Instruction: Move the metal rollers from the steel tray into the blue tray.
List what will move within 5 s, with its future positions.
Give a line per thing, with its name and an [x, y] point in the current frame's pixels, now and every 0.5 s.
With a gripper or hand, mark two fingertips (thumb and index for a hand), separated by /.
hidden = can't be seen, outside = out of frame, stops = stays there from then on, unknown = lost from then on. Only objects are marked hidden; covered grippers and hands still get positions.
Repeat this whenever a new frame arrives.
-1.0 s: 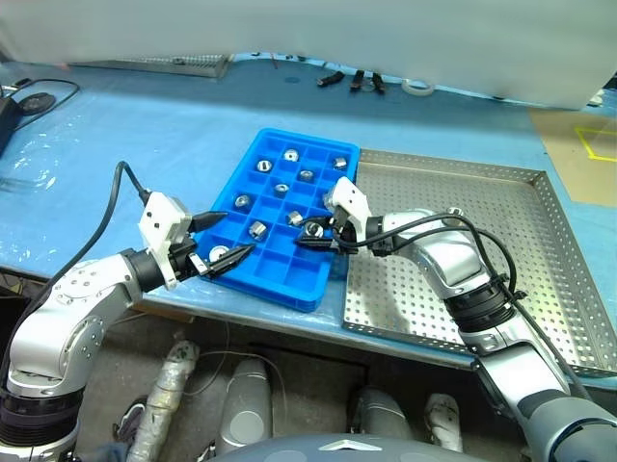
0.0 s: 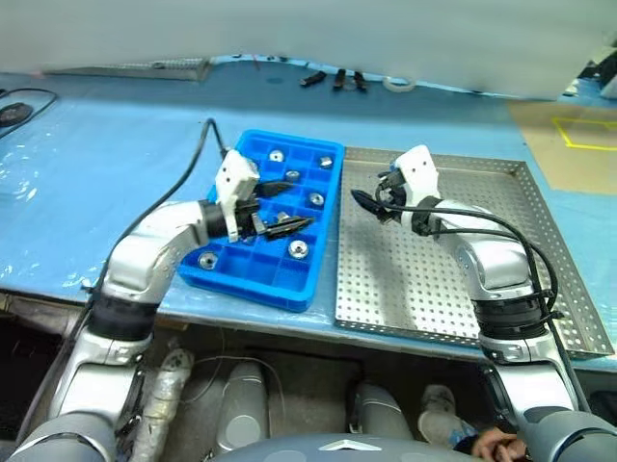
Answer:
metal roller: [299, 249] [282, 248] [281, 248] [281, 249] [284, 249] [306, 249] hidden [328, 247] [312, 247] [292, 247] [283, 247]
metal roller: hidden hidden hidden [396, 198] [351, 181] [294, 214] [281, 243] [288, 257] [273, 265] [253, 270] [246, 272]
left gripper: [294, 185]/[314, 220] [327, 179]/[344, 215] [325, 181]/[343, 216] [321, 183]/[340, 220] [278, 197]/[297, 234] [234, 229]/[260, 263] [222, 243]/[251, 277] [232, 228]/[260, 263] [262, 197]/[285, 231] [293, 181]/[313, 213] [301, 186]/[319, 217]
right gripper: [351, 191]/[378, 175] [387, 197]/[412, 186] [389, 201]/[415, 193] [390, 200]/[408, 194] [335, 185]/[347, 174] [277, 226]/[283, 208] [266, 256]/[271, 237] [275, 242]/[288, 215] [323, 197]/[350, 173] [386, 192]/[425, 182] [409, 202]/[450, 199]
human hand on the left: outside [25, 422]/[17, 441] [16, 413]/[13, 444] outside outside outside outside outside outside outside outside
human hand on the right: [516, 437]/[492, 460] [514, 381]/[513, 395] [530, 371]/[521, 383] [549, 389]/[540, 403] [509, 411]/[515, 443] outside outside outside [512, 428]/[517, 459] outside outside

